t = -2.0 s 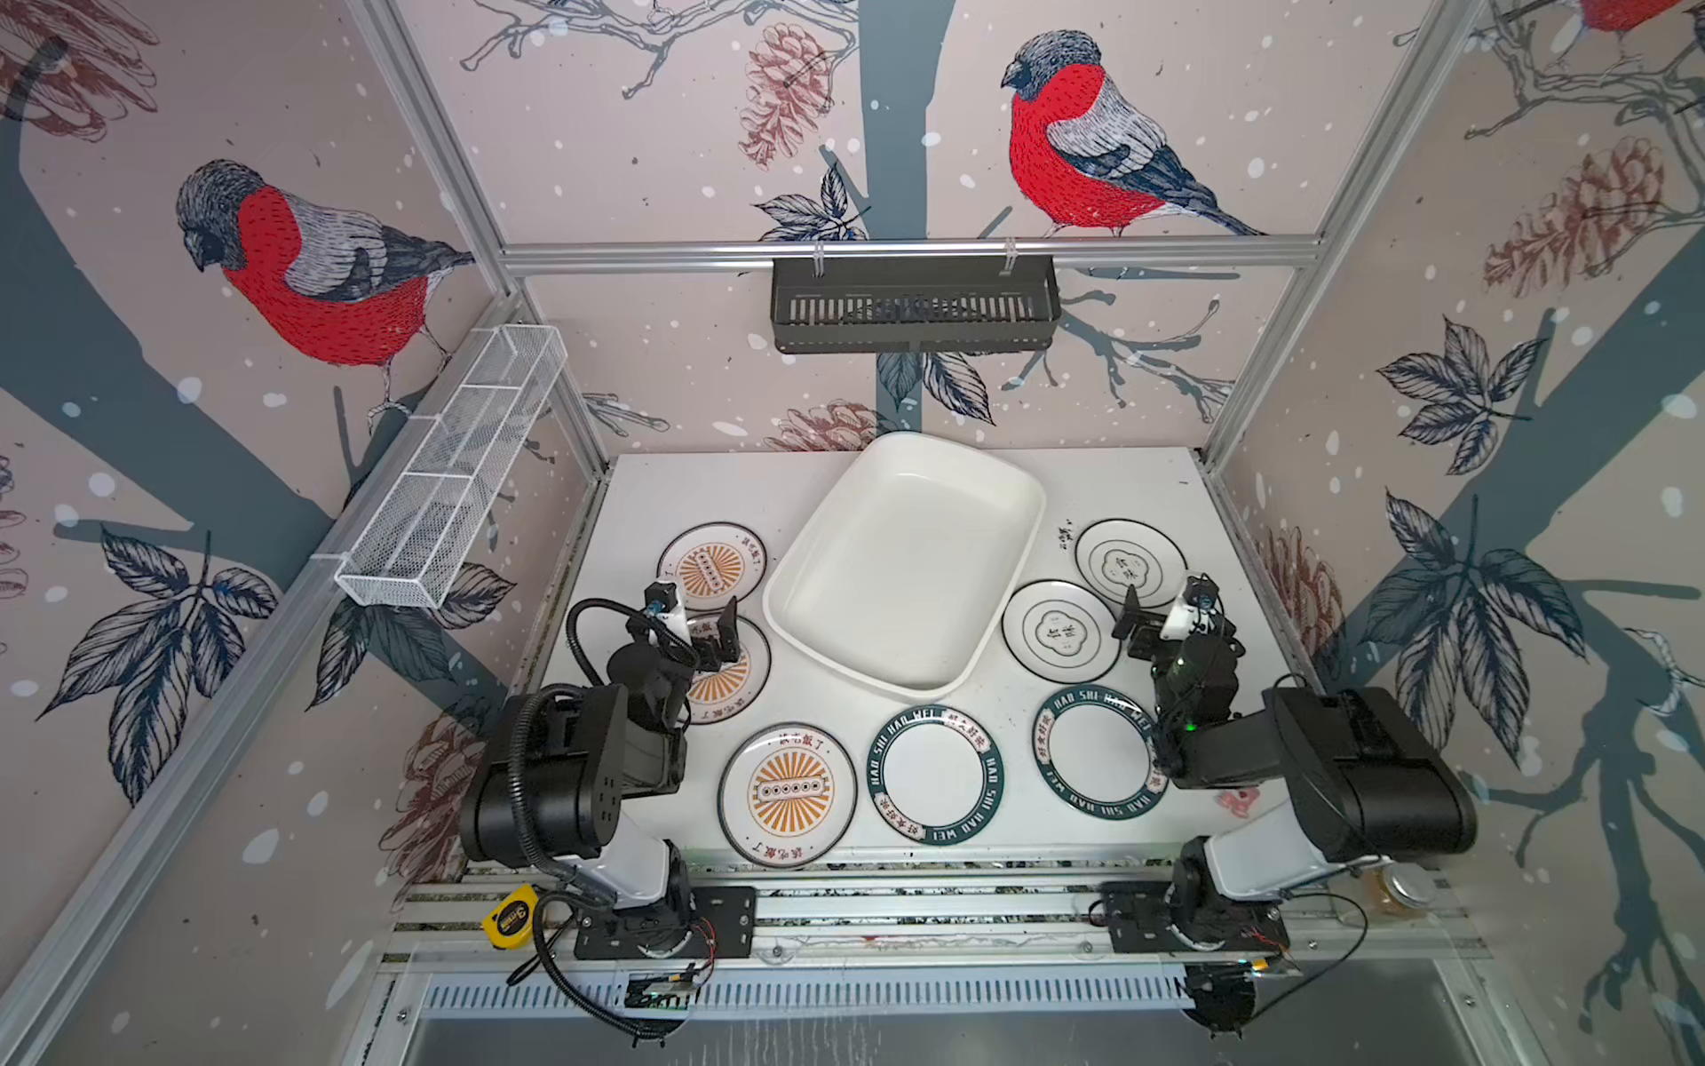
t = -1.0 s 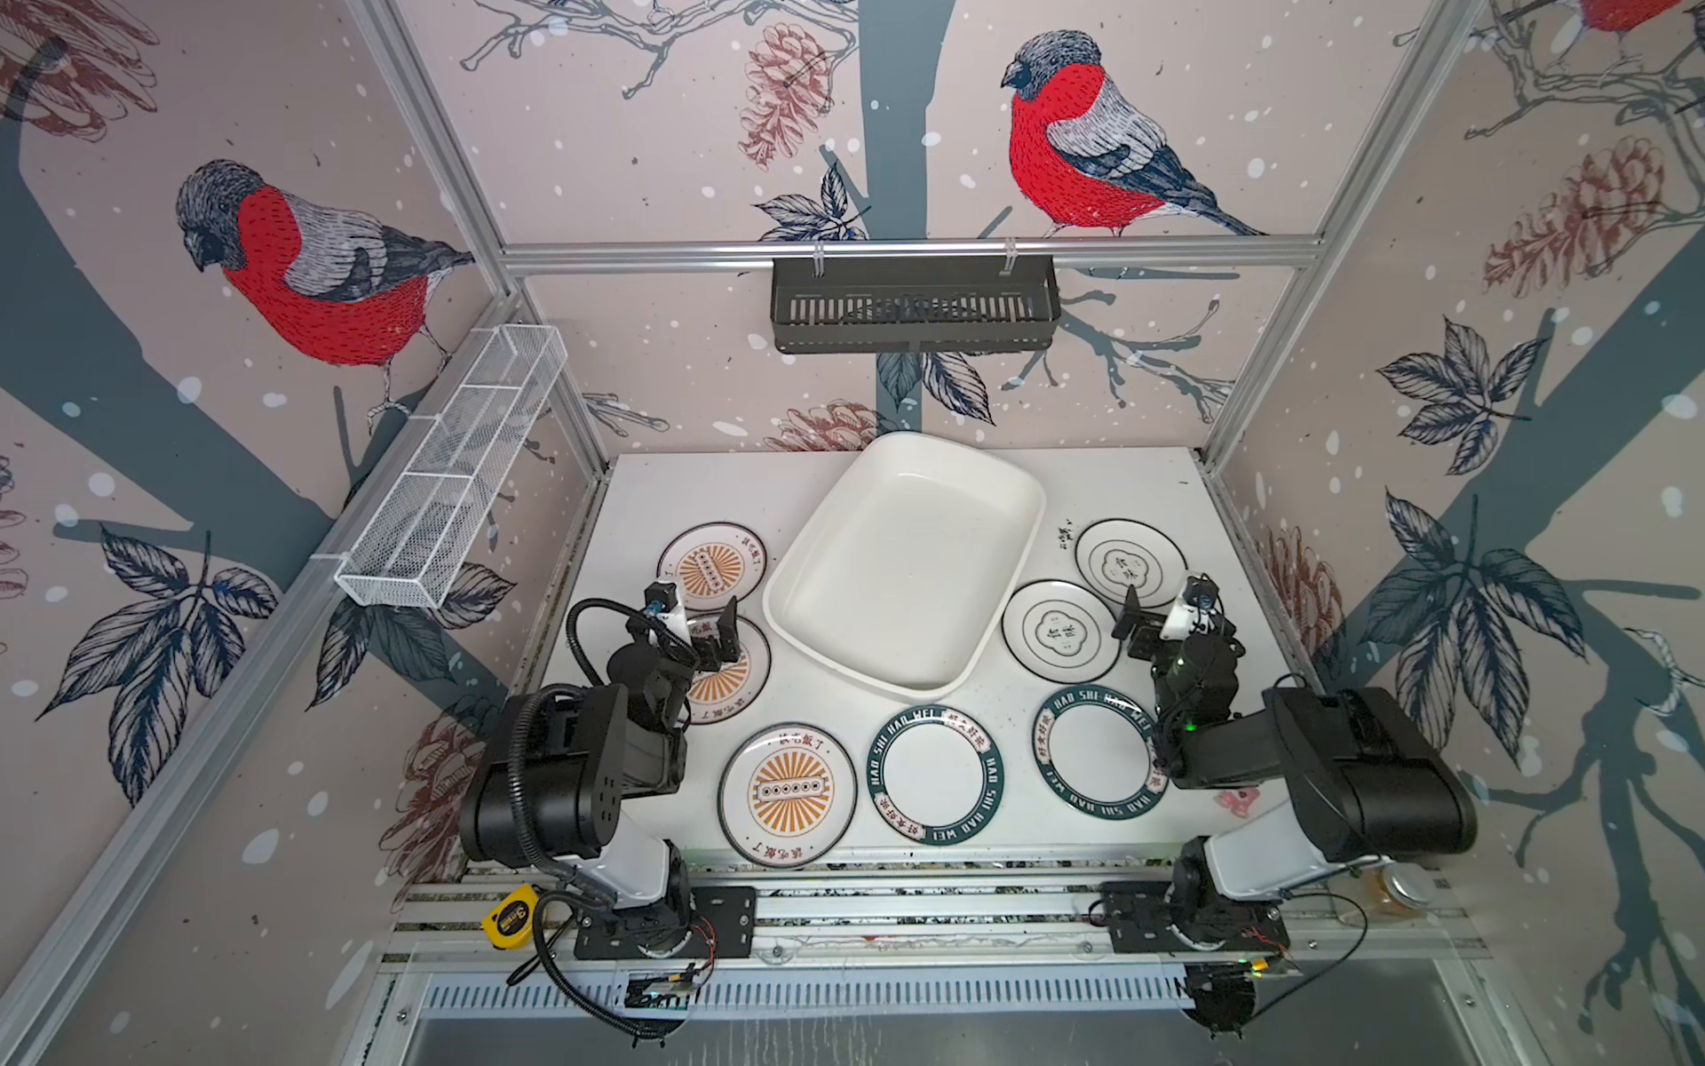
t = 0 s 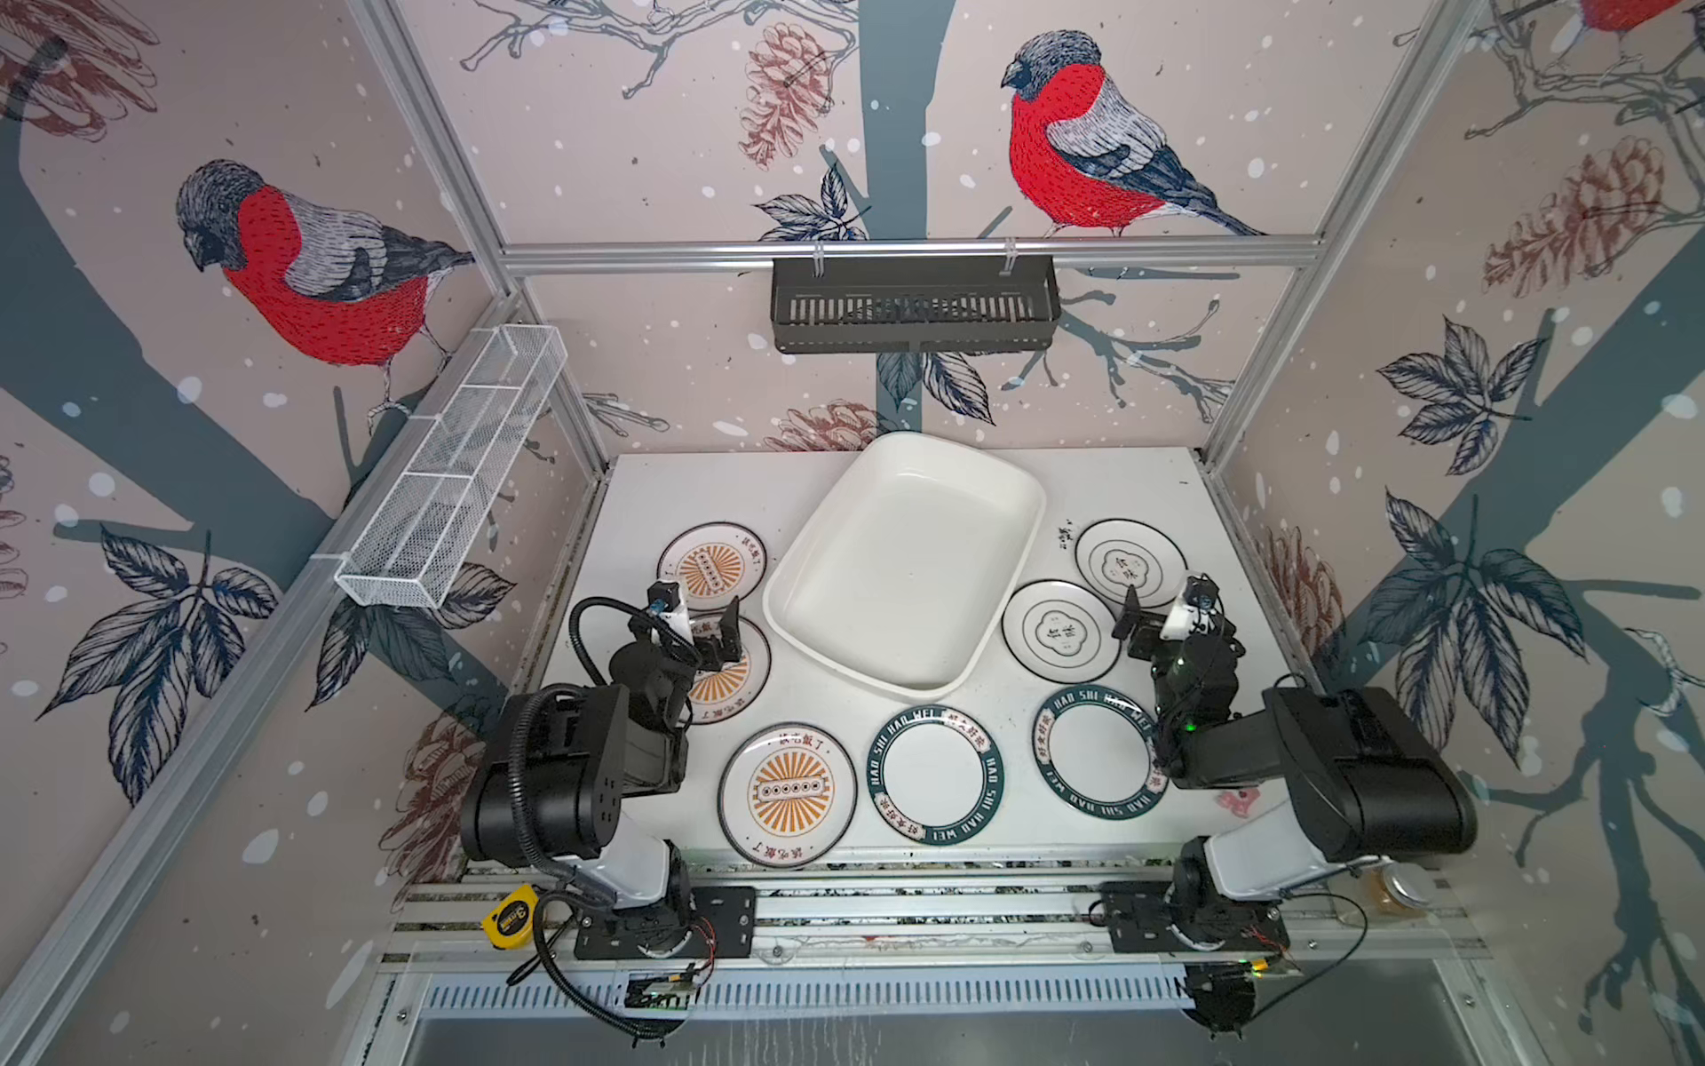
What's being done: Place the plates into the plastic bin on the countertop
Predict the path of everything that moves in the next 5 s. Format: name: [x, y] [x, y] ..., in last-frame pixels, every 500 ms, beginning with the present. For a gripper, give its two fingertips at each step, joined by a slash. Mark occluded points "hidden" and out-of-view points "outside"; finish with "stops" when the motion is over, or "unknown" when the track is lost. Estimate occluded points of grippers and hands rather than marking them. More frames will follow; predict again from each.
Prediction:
robot's left gripper: [673, 595]/[736, 600] [669, 592]/[733, 596] [665, 569]/[730, 574] [667, 524]/[732, 534] [713, 499]/[772, 522] [735, 514]/[790, 536] stops
robot's right gripper: [1134, 586]/[1200, 598] [1135, 587]/[1201, 599] [1151, 560]/[1219, 578] [1179, 530]/[1233, 562] [1182, 568]/[1210, 601] [1178, 575]/[1198, 606] [1175, 566]/[1191, 595] [1170, 562]/[1182, 585] [1172, 569]/[1178, 582] [1176, 582]/[1178, 587] [1180, 582]/[1180, 584]

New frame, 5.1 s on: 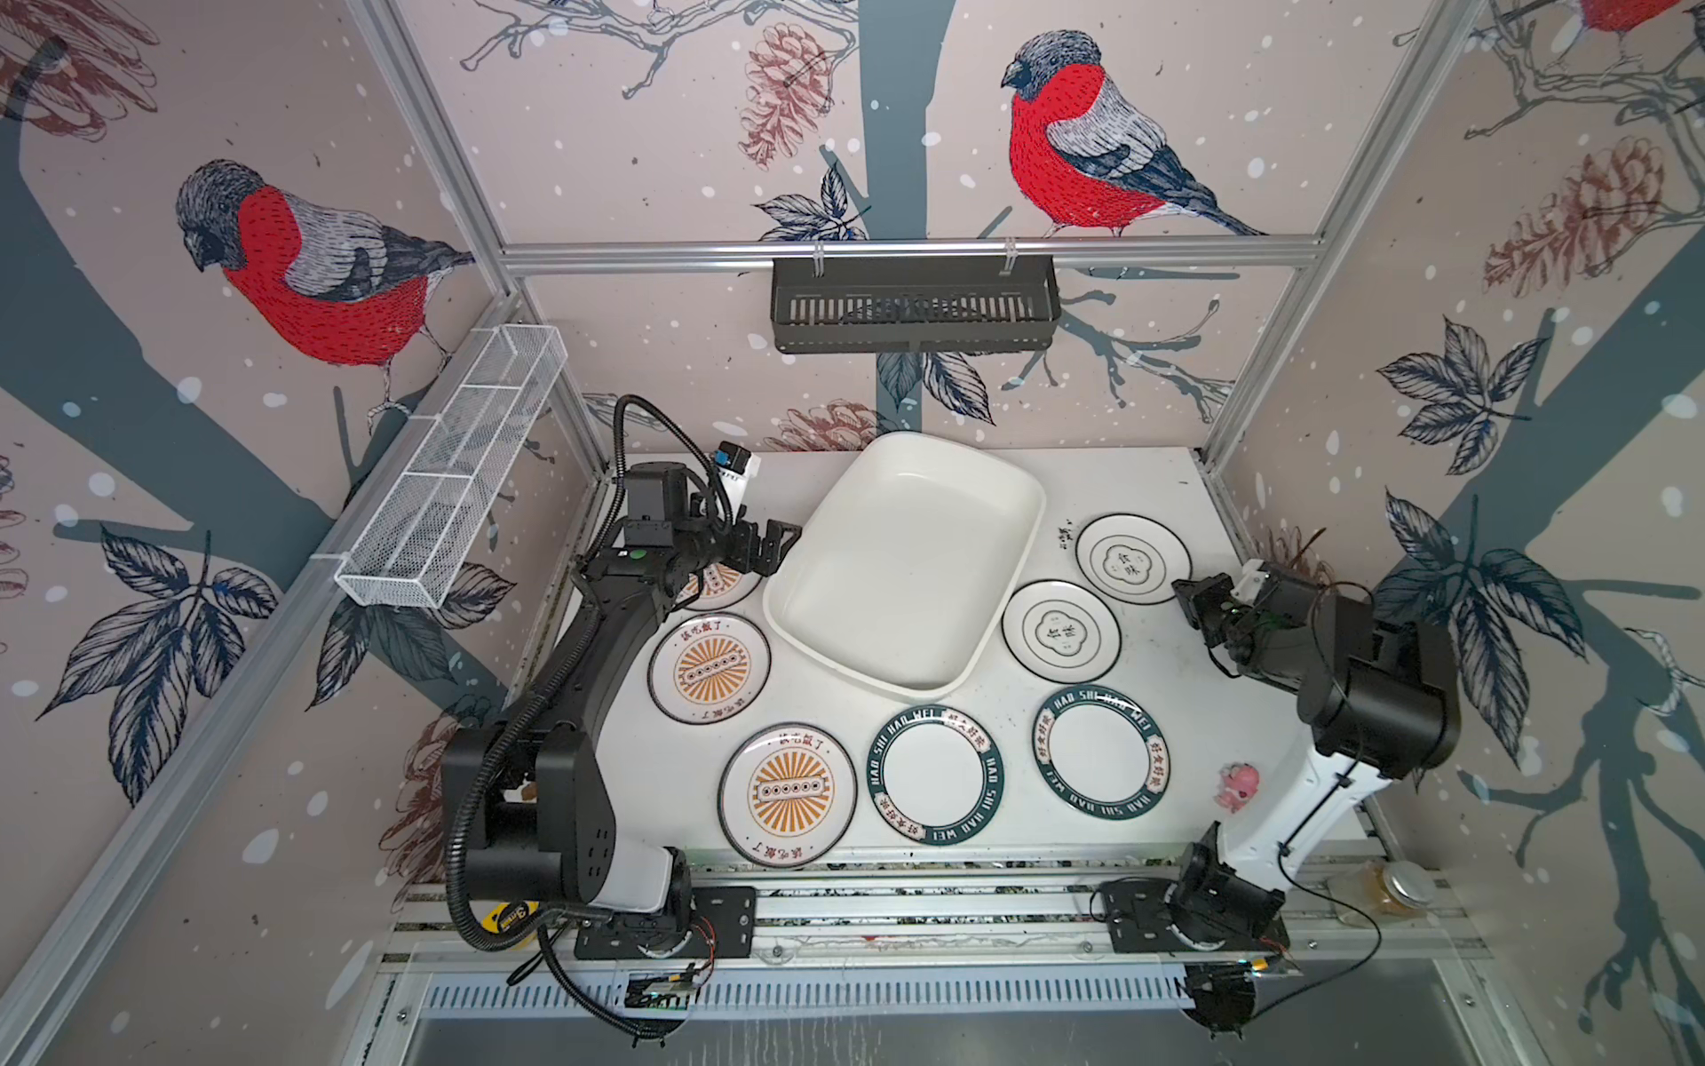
white plate with thin dark rim: [1132, 557] [1094, 518] [1057, 479] [999, 471] [929, 484] [905, 500] [898, 506] stops
robot's right gripper: [1182, 579]/[1183, 580] [1195, 545]/[1195, 546] [1137, 491]/[1138, 492] [1035, 477]/[1036, 478] [979, 484]/[980, 485] [950, 499]/[951, 500] [943, 503]/[944, 504] [945, 509]/[946, 509] stops

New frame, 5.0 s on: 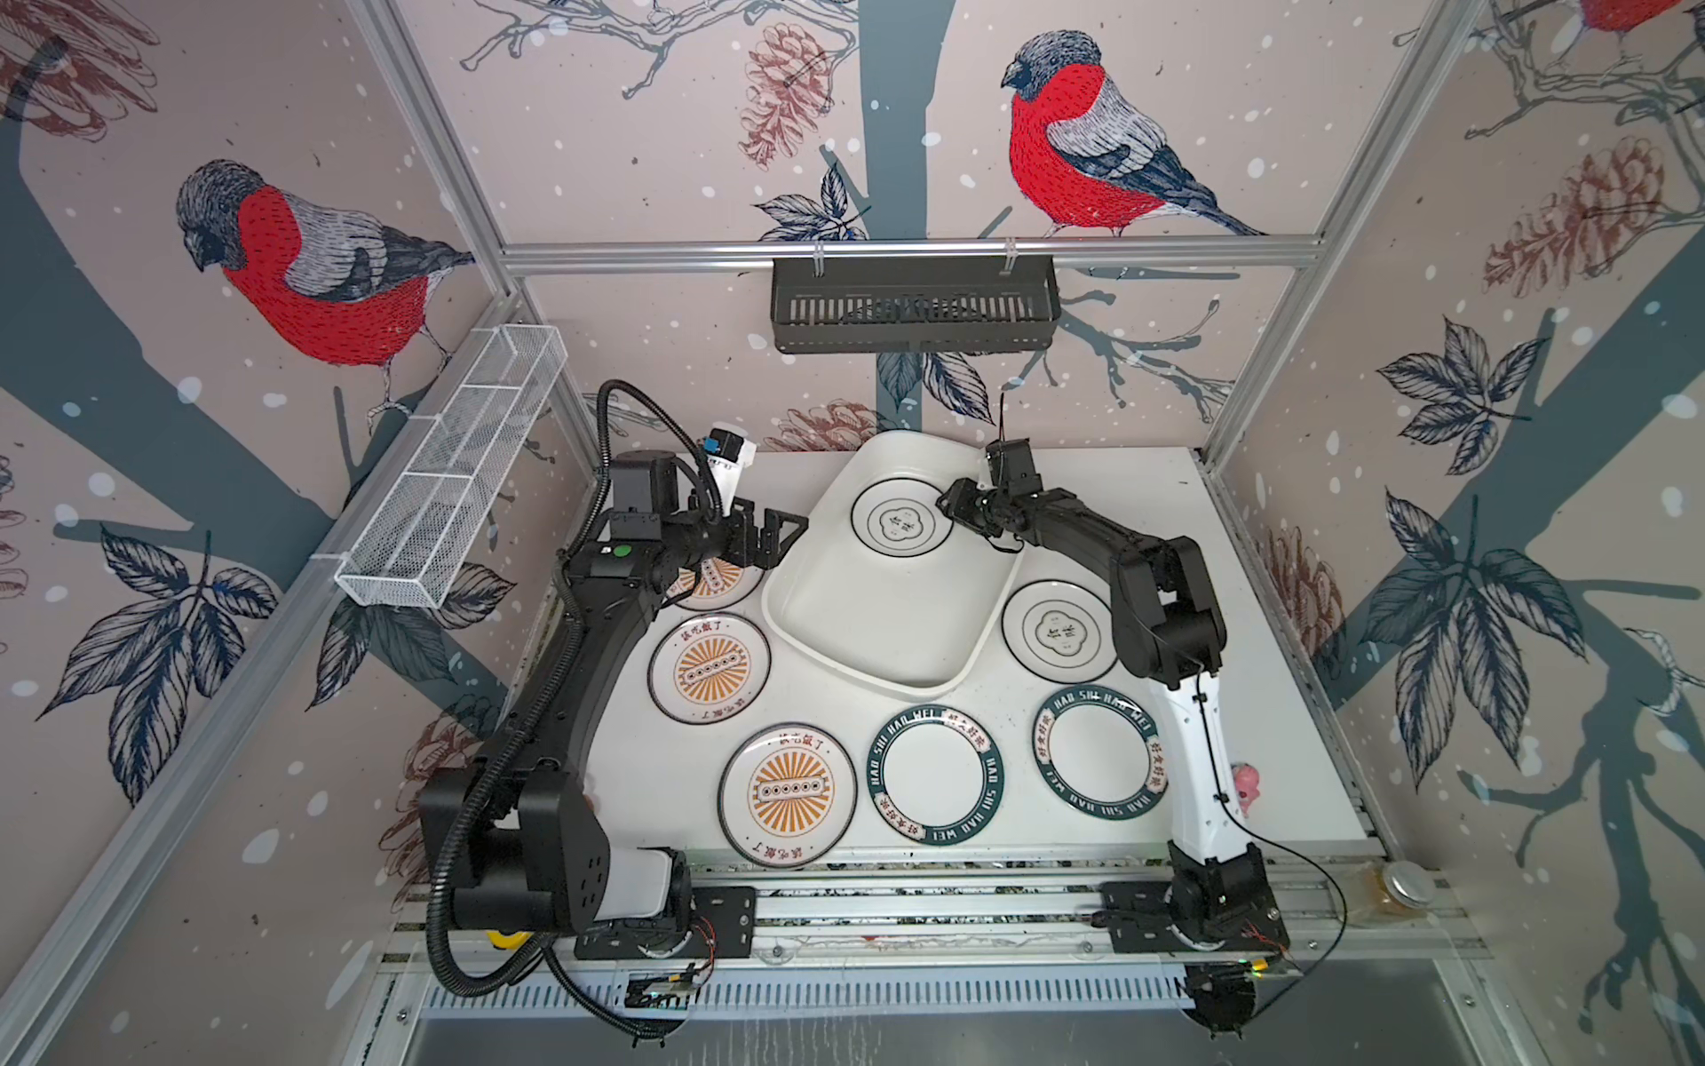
white plate with thin dark rim: [1060, 632] [1060, 632] [1060, 632] [1060, 632] [1060, 632] [1060, 632] [1060, 632] [1064, 628] [1086, 611] [1128, 579] [1121, 534]
robot's left gripper: [754, 506]/[805, 522] [751, 492]/[803, 512] [772, 509]/[817, 538] [784, 518]/[826, 548] [790, 521]/[830, 551] [794, 524]/[834, 554] [798, 526]/[838, 556] [801, 526]/[840, 556] [802, 523]/[841, 554] [801, 522]/[841, 553] [793, 509]/[836, 542]
robot's right gripper: [939, 498]/[958, 508] [953, 449]/[975, 457] [1107, 554]/[1124, 570] [1130, 622]/[1144, 640] [1120, 643]/[1133, 659] [1114, 641]/[1124, 653] [1113, 635]/[1118, 643] [1120, 639]/[1122, 641] [1137, 631]/[1138, 632] [1193, 597]/[1194, 599] [1195, 556]/[1196, 557]

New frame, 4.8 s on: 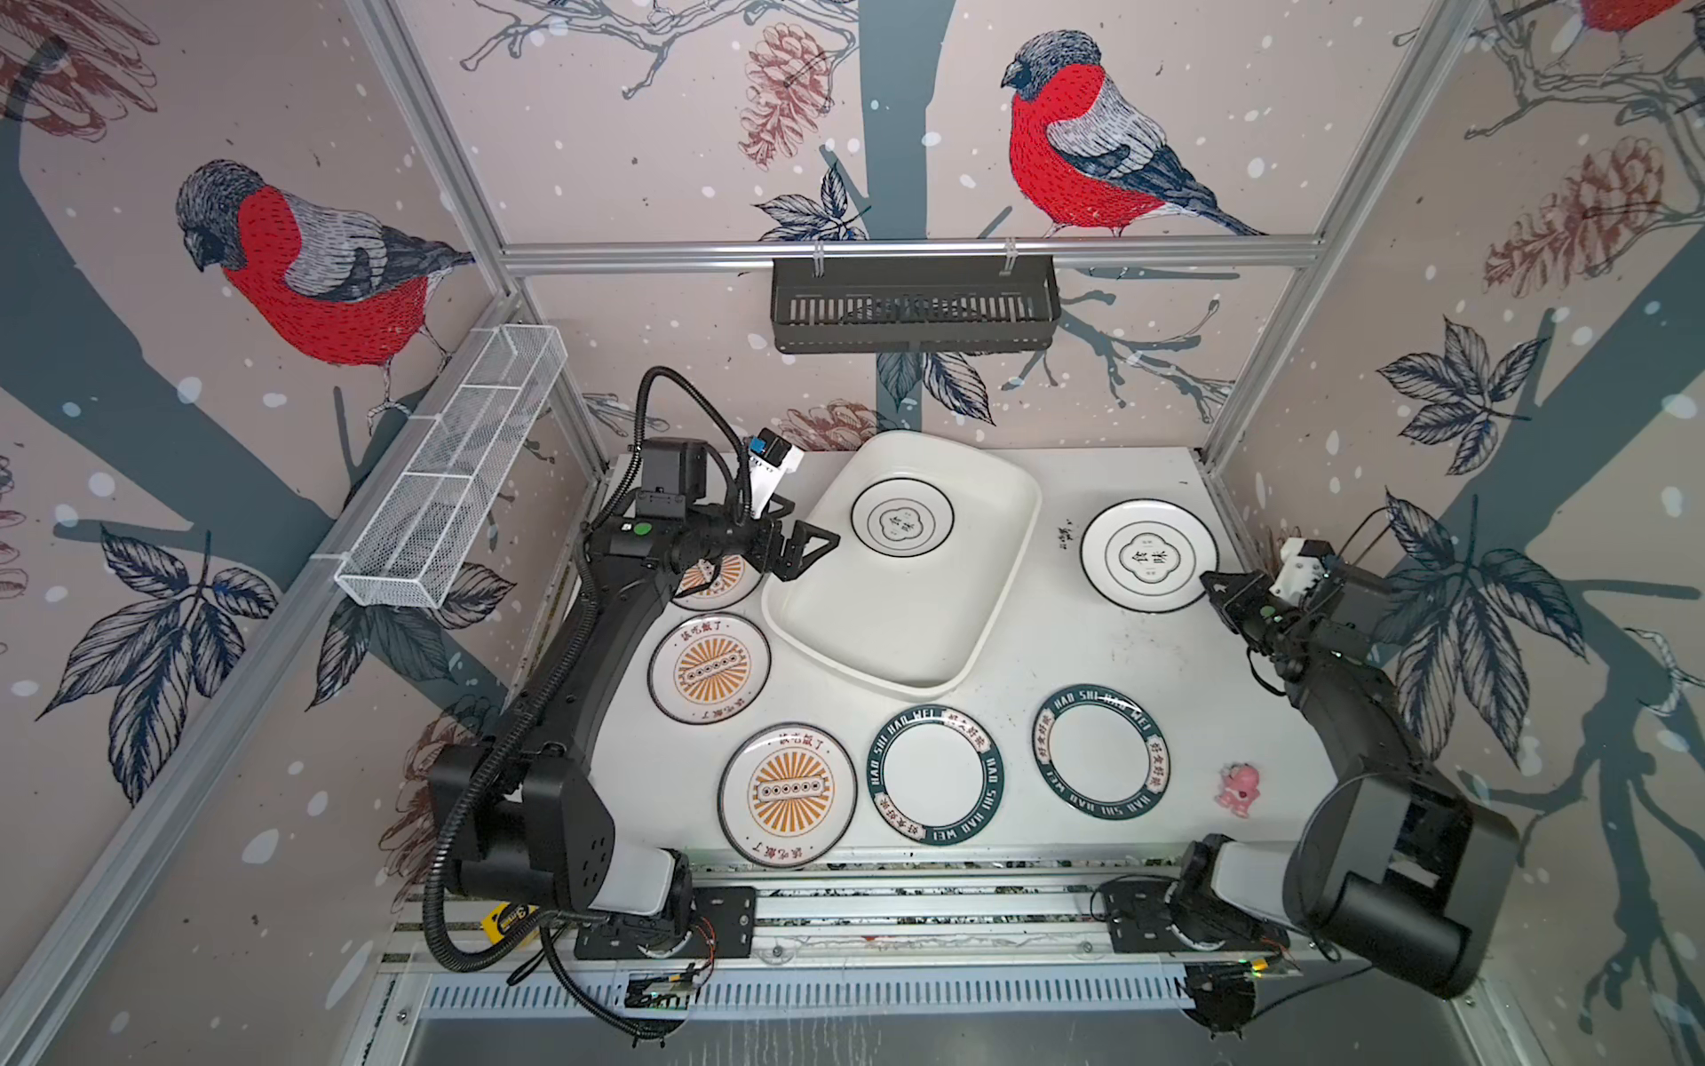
white plate with thin dark rim: [1148, 554] [1066, 498] [989, 494] [925, 488] [910, 489] [906, 497] [906, 500] stops
robot's right gripper: [1206, 573]/[1207, 574] [1119, 501]/[1120, 501] [1008, 487]/[1009, 488] [976, 486]/[977, 487] [958, 486]/[959, 487] [952, 492]/[953, 492] [952, 495]/[954, 496] [950, 496]/[957, 500] [949, 498]/[958, 504] [950, 492]/[962, 499] [1016, 489]/[1042, 502]

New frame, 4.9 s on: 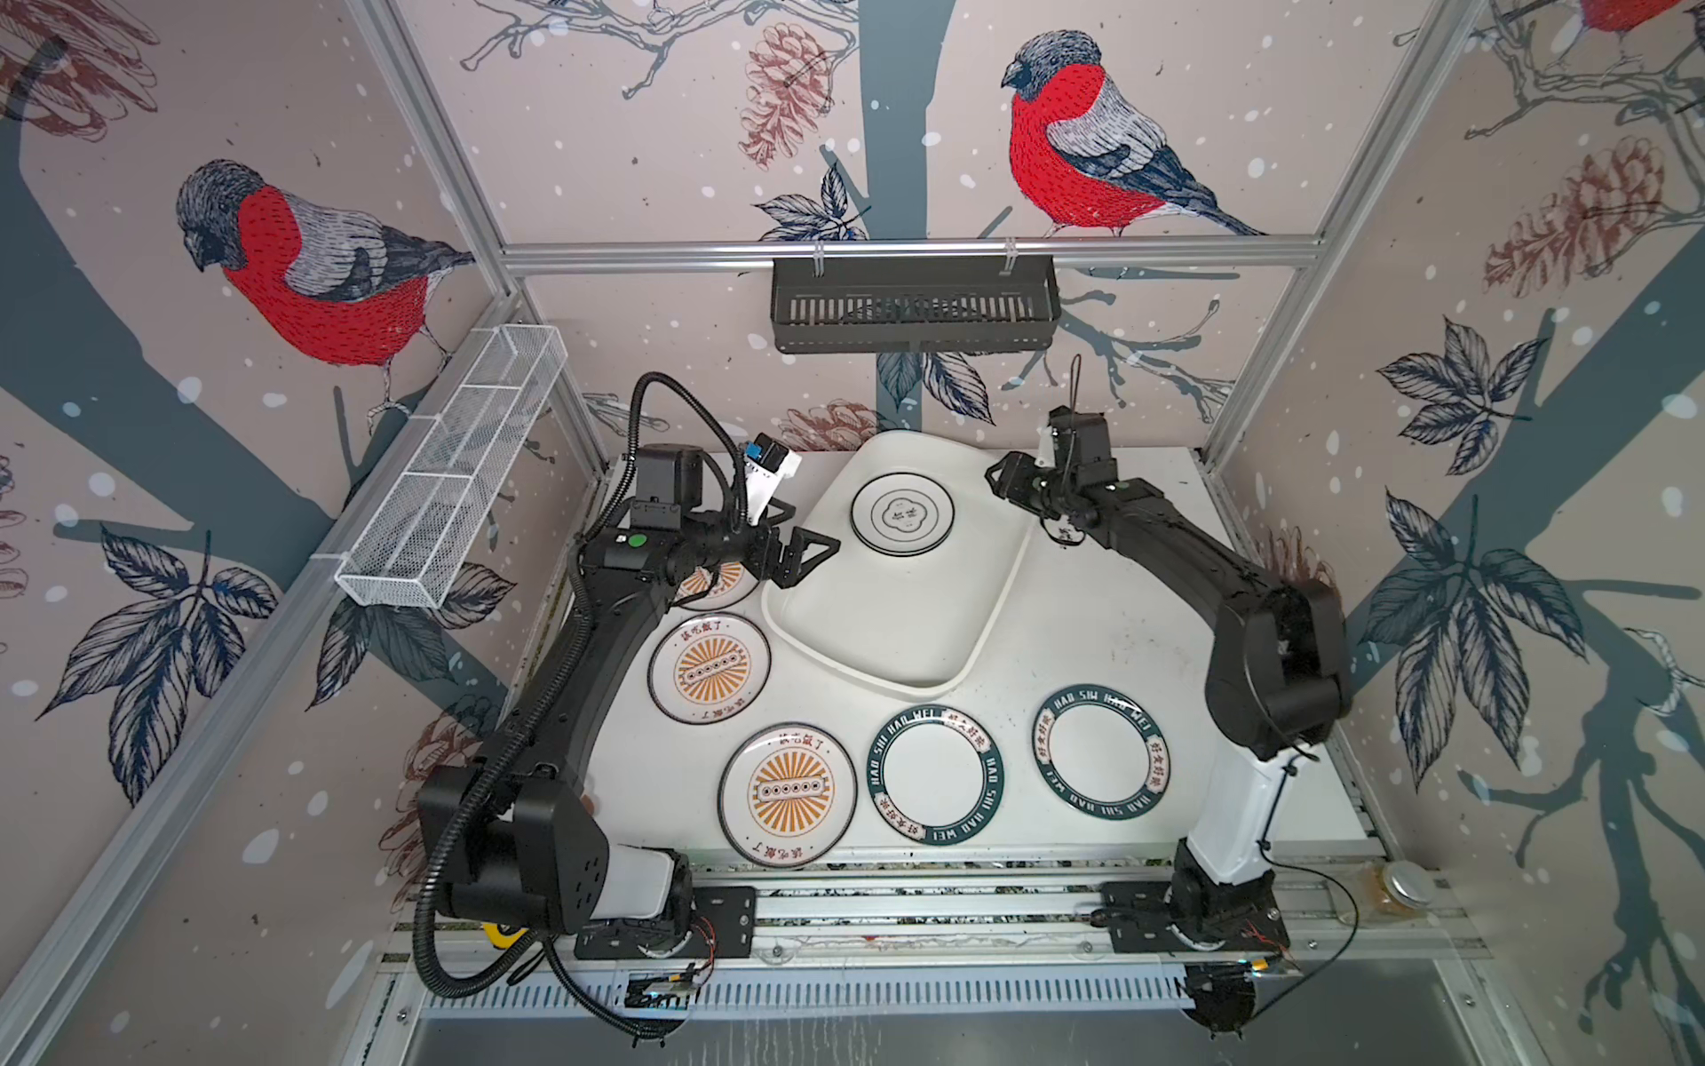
robot's left gripper: [795, 511]/[837, 545] [803, 516]/[844, 549] [815, 518]/[855, 553] [817, 521]/[856, 557] [818, 521]/[858, 560] [822, 523]/[862, 562] [822, 523]/[862, 562] [824, 521]/[864, 560] [827, 517]/[866, 558] stops
robot's right gripper: [990, 472]/[1013, 483] [1085, 580]/[1115, 596] [1089, 642]/[1120, 658] [1032, 708]/[1067, 713] [1017, 777]/[1062, 773] [1035, 792]/[1081, 788] [1049, 763]/[1094, 766] [1042, 721]/[1088, 731] [1118, 697]/[1156, 734] [1129, 735]/[1166, 778] [1120, 766]/[1157, 810]

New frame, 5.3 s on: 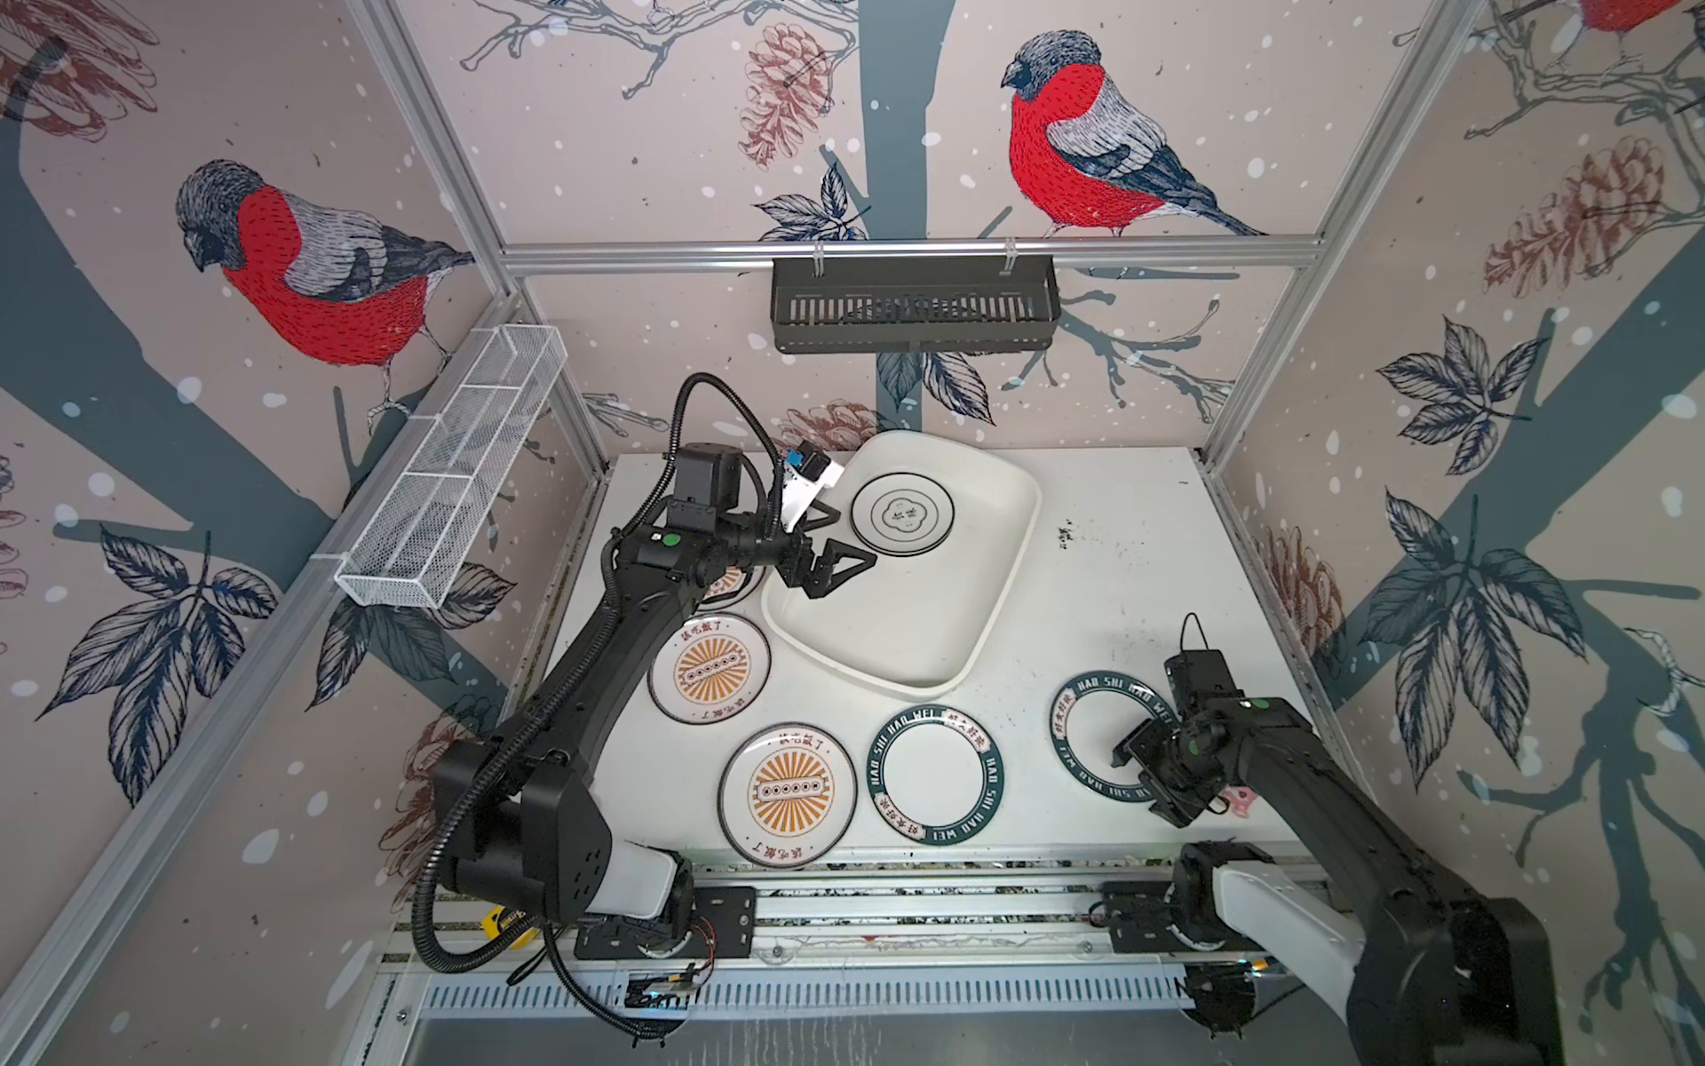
plate with wide green lettered rim: [1116, 736] [1101, 712] [1088, 692] [1081, 679] [1079, 672] [1078, 672] [1083, 665] [1109, 636] [1118, 589] [1069, 534] [978, 506]
robot's left gripper: [840, 516]/[874, 559] [840, 515]/[874, 556] [837, 519]/[873, 559] [838, 521]/[875, 560] [842, 522]/[879, 562] [842, 523]/[879, 562] [841, 517]/[879, 557] [840, 511]/[878, 551] [833, 512]/[874, 550] [815, 498]/[862, 532] [776, 485]/[829, 514]
robot's right gripper: [1113, 760]/[1144, 801] [1105, 740]/[1126, 774] [1099, 722]/[1112, 746] [1104, 714]/[1110, 728] [1106, 715]/[1110, 727] [1107, 719]/[1108, 724] [1114, 712]/[1115, 714] [1146, 683]/[1146, 684] [1165, 636]/[1166, 638] [1112, 562]/[1113, 564] [1007, 521]/[1008, 522]

